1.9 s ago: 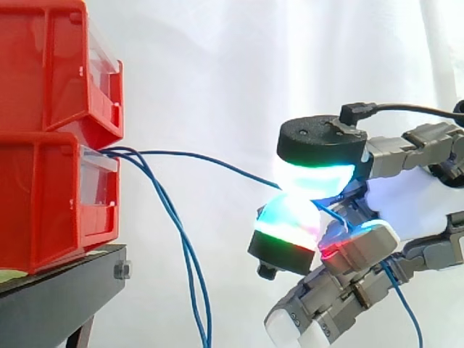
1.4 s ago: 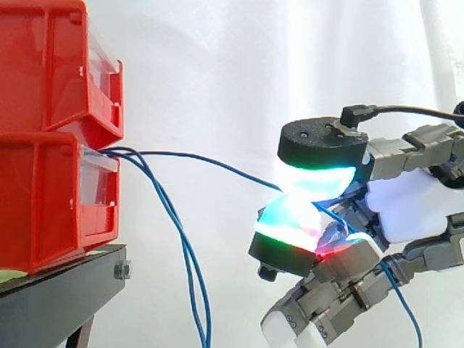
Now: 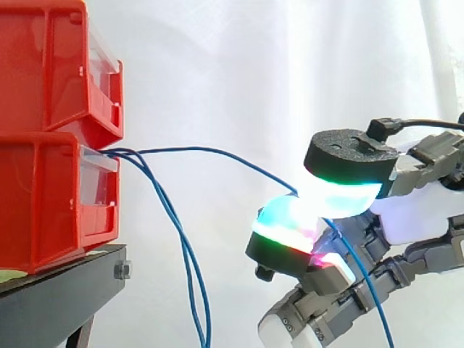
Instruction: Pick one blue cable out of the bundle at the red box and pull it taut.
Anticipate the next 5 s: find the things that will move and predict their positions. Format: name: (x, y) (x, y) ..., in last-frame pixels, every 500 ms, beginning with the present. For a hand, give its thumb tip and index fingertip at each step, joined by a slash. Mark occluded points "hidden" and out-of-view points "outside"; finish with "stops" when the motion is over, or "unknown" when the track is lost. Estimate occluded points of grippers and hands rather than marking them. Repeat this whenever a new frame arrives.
blue cable: (278, 181) (277, 184) (273, 185) (272, 187) (269, 191) (267, 196) (265, 198) (269, 194) (270, 201) (272, 207) (277, 213)
robot hand with glowing fingertips: (323, 203)/(293, 207) (313, 185)/(291, 210) (299, 176)/(288, 212) (294, 181)/(286, 213) (295, 180)/(284, 217) (291, 195)/(279, 220) (295, 178)/(280, 221) (302, 199)/(286, 221) (303, 206)/(288, 224) (305, 212)/(291, 226) (308, 216)/(294, 229)

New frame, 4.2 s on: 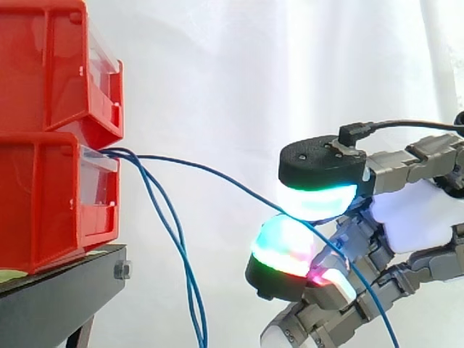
blue cable: (270, 204) (274, 209) (277, 215) (276, 221) (276, 224) (278, 239) stops
robot hand with glowing fingertips: (304, 210)/(289, 225) (306, 214)/(292, 227) (309, 219)/(295, 231) (312, 226)/(298, 238) (317, 233)/(303, 245) (345, 267)/(328, 279) (355, 277)/(337, 289) stops

